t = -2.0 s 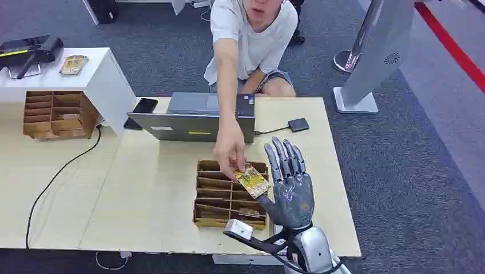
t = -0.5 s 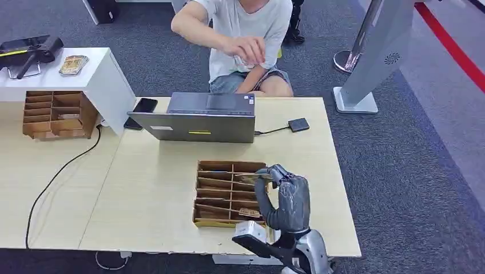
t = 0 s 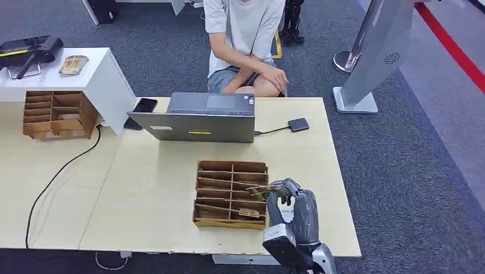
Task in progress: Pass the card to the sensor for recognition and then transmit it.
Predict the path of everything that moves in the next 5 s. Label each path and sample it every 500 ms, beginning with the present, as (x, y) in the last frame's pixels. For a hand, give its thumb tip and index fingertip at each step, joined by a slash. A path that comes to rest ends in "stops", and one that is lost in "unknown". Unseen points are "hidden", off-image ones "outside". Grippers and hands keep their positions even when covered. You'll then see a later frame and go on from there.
yellow picture card: (264, 189) (270, 200) (274, 204) (282, 207) (290, 211) (293, 215) (294, 218) (294, 220) (294, 220) (294, 218) (294, 213)
gray robot hand: (272, 194)/(270, 185) (277, 203)/(275, 194) (279, 206)/(277, 197) (287, 209)/(287, 199) (293, 212)/(296, 203) (297, 216)/(300, 206) (298, 219)/(302, 210) (299, 221)/(303, 212) (298, 221)/(301, 212) (298, 218)/(300, 210) (298, 213)/(299, 205)
human hand on the left: (279, 82)/(283, 90) (268, 71)/(273, 76) (277, 66)/(286, 70) (287, 56)/(296, 60) (288, 58)/(297, 63) (277, 65)/(285, 71) (264, 72)/(268, 78) (254, 79)/(258, 84) (251, 83)/(254, 88) stops
human hand on the right: (223, 92)/(218, 99) (217, 90)/(214, 98) (220, 90)/(217, 98) (231, 86)/(234, 94) (234, 86)/(239, 94) (235, 84)/(238, 92) (239, 80)/(240, 87) (242, 79)/(241, 86) (244, 84)/(240, 90) stops

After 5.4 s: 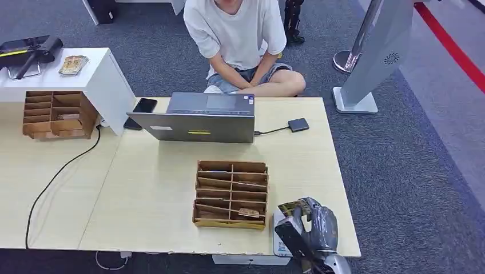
yellow picture card: (294, 209) (296, 199) (298, 189) (292, 172) (273, 142) (252, 123) (233, 100) (245, 69) (274, 55) (258, 65) (250, 73)
gray robot hand: (298, 210)/(298, 202) (300, 200)/(300, 193) (303, 191)/(301, 183) (297, 174)/(295, 166) (278, 146)/(277, 136) (254, 128)/(253, 116) (231, 137)/(243, 102) (222, 151)/(248, 93) (229, 167)/(252, 104) (237, 194)/(258, 130) (238, 218)/(261, 153)
human hand on the left: (252, 86)/(255, 91) (248, 80)/(252, 84) (243, 75)/(250, 77) (242, 80)/(250, 86) (246, 101)/(255, 118) (239, 115)/(247, 135) (223, 98)/(234, 109) (242, 67)/(253, 73) (273, 57)/(277, 62) (256, 66)/(259, 72) (247, 72)/(250, 79)
human hand on the right: (247, 86)/(242, 93) (246, 88)/(242, 95) (245, 89)/(241, 96) (245, 90)/(241, 97) (246, 91)/(242, 97) (246, 91)/(241, 98) (246, 89)/(242, 96) (247, 86)/(243, 93) (247, 80)/(246, 87) (246, 77)/(242, 84) (246, 75)/(240, 82)

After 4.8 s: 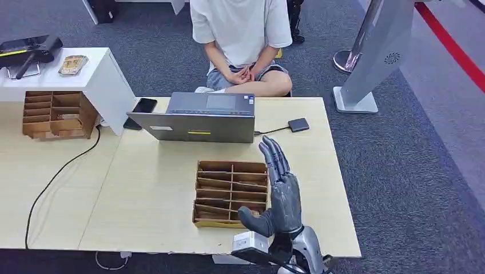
yellow picture card: (249, 71) (250, 75) (254, 76) (257, 76) (256, 74) (254, 74) (253, 75) (255, 72) (258, 77) stops
gray robot hand: (242, 210)/(261, 145) (233, 230)/(261, 167) (232, 234)/(259, 179) (235, 231)/(256, 183) (239, 233)/(254, 187) (243, 237)/(251, 193) (245, 241)/(247, 197) (248, 240)/(248, 197) (249, 238)/(248, 195) (249, 234)/(247, 197) (249, 230)/(247, 205)
human hand on the left: (246, 71)/(249, 78) (248, 73)/(252, 80) (252, 74)/(256, 81) stops
human hand on the right: (245, 75)/(239, 82) (247, 75)/(241, 83) (251, 76)/(247, 84) (253, 75)/(250, 84) stops

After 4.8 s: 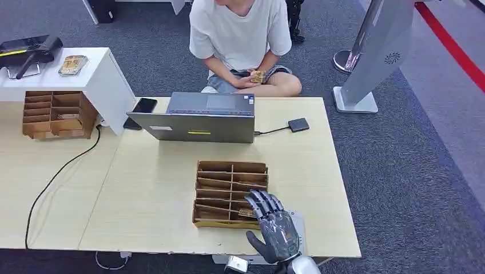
yellow picture card: (258, 76) (255, 78) (255, 74) (255, 75) (255, 76) (249, 71) (236, 61) (236, 81) (237, 101) (238, 120) (242, 72)
cream and yellow picture card: (249, 215) (249, 215) hidden (239, 215) (239, 206) (245, 200) (249, 185) (249, 161) (248, 138) (248, 115) (244, 71)
gray robot hand: (249, 233)/(246, 198) (251, 226)/(249, 215) (251, 223)/(250, 215) (248, 221)/(247, 215) (246, 217)/(246, 211) (252, 212)/(253, 206) (258, 200)/(258, 192) (255, 176)/(255, 168) (251, 151)/(252, 143) (248, 127)/(249, 119) (233, 154)/(251, 100)
human hand on the left: (254, 76)/(259, 83) (252, 75)/(257, 83) (253, 73)/(257, 81) (252, 75)/(257, 82) (252, 74)/(258, 82) (249, 69)/(255, 75) (233, 61)/(239, 68) (234, 78)/(240, 89) (235, 96)/(240, 110) (236, 114)/(240, 131) (239, 68)/(246, 75)
human hand on the right: (256, 73)/(254, 83) (257, 75)/(253, 84) (257, 74)/(254, 83) (258, 74)/(255, 83) (258, 73)/(254, 83) (253, 77)/(249, 86) (249, 82)/(248, 89) stops

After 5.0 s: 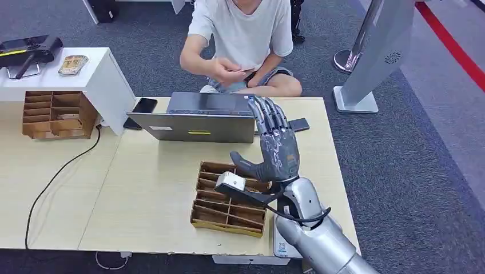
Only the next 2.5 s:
yellow picture card: (242, 72) (261, 74) (258, 85) (255, 83) (254, 79) (254, 78)
cream and yellow picture card: (244, 71) (262, 73) (258, 84) (256, 82) (254, 79) (256, 77)
gray robot hand: (233, 154)/(251, 100) (228, 178)/(256, 117) (244, 212)/(268, 142) (268, 233)/(285, 168) (283, 233)/(288, 180) (289, 232)/(287, 186)
human hand on the left: (239, 68)/(246, 75) (261, 73)/(263, 79) (254, 84)/(256, 91) stops

